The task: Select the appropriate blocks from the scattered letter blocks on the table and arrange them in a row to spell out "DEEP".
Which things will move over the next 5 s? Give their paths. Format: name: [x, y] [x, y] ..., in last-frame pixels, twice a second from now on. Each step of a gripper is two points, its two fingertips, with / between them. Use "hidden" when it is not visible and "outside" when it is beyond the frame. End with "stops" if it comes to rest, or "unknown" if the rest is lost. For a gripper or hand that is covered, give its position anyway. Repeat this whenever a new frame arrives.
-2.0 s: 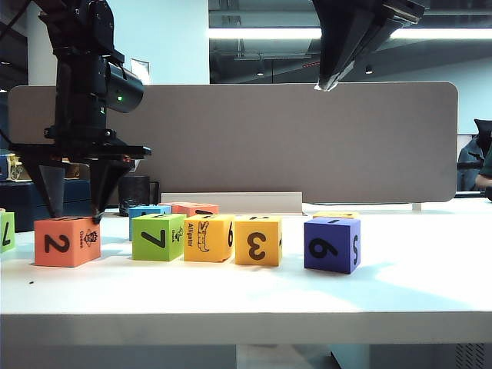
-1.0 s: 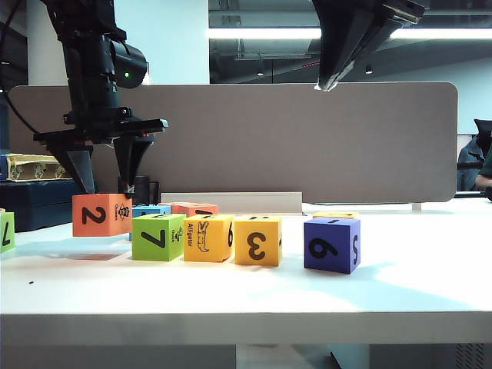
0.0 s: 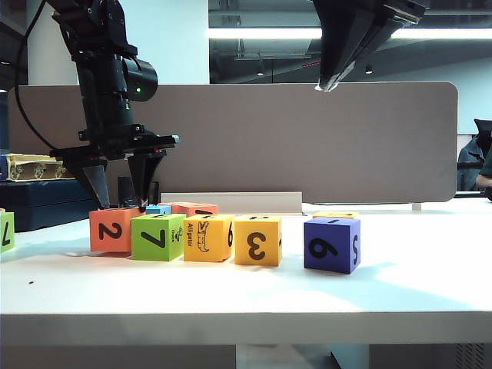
orange block with number 2: [118, 230] [122, 234] [124, 235] [124, 235] [124, 235] [124, 235] [124, 235] [124, 235] [129, 235] [134, 236] [133, 237]
green block with number 7: [159, 238] [159, 238] [159, 238] [159, 238] [159, 238] [159, 238] [159, 238] [159, 238] [163, 238] [170, 238] [173, 239]
yellow block with number 3: [258, 241] [258, 241] [258, 241] [258, 241] [258, 241] [258, 241] [258, 241] [252, 240] [247, 239] [251, 239] [255, 239]
robot's left gripper: [109, 215]/[141, 212] [112, 216]/[144, 213] [109, 216]/[143, 213] [115, 166]/[147, 162] [88, 168]/[104, 167] [93, 169]/[93, 169] [84, 204]/[84, 204] [93, 227]/[93, 227] [110, 235]/[110, 235] [113, 236]/[113, 236] [116, 236]/[116, 236]
robot's right gripper: [324, 91]/[324, 91] [324, 91]/[324, 91] [325, 91]/[325, 91] [320, 144]/[320, 144] [297, 198]/[297, 198] [288, 208]/[288, 208] [288, 228]/[288, 228] [277, 233]/[277, 233] [272, 233]/[272, 233] [273, 232]/[273, 232] [277, 232]/[277, 232]

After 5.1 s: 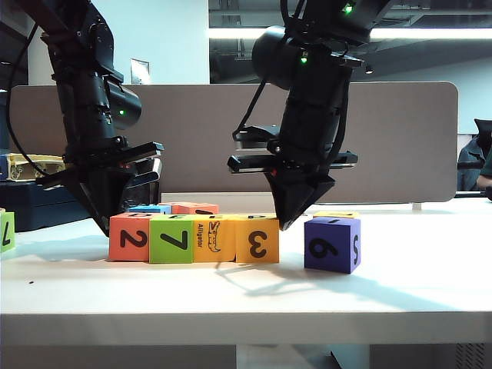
robot's left gripper: [116, 237]/[116, 237] [91, 241]/[102, 240] [81, 240]/[92, 240] [82, 198]/[91, 198] [113, 98]/[119, 97] [97, 42]/[102, 40] [99, 42]/[104, 40] [99, 42]/[104, 40] [99, 42]/[104, 40] [102, 41]/[107, 39] [106, 40]/[111, 38]
robot's right gripper: [277, 232]/[277, 232] [273, 232]/[273, 232] [285, 230]/[285, 230] [289, 174]/[289, 174] [270, 81]/[270, 81] [238, 32]/[238, 32] [237, 33]/[237, 33] [237, 33]/[237, 33] [239, 31]/[239, 31] outside outside

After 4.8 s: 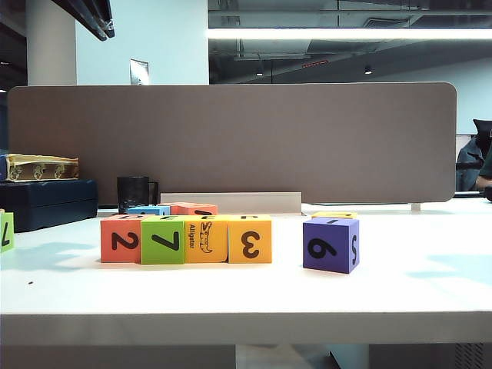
robot's left gripper: [106, 40]/[111, 38] [106, 40]/[111, 37] [107, 39]/[112, 37] [107, 39]/[112, 37] [107, 39]/[112, 37] [107, 39]/[112, 37] outside outside outside outside outside
robot's right gripper: [478, 0]/[478, 0] outside outside outside outside stops

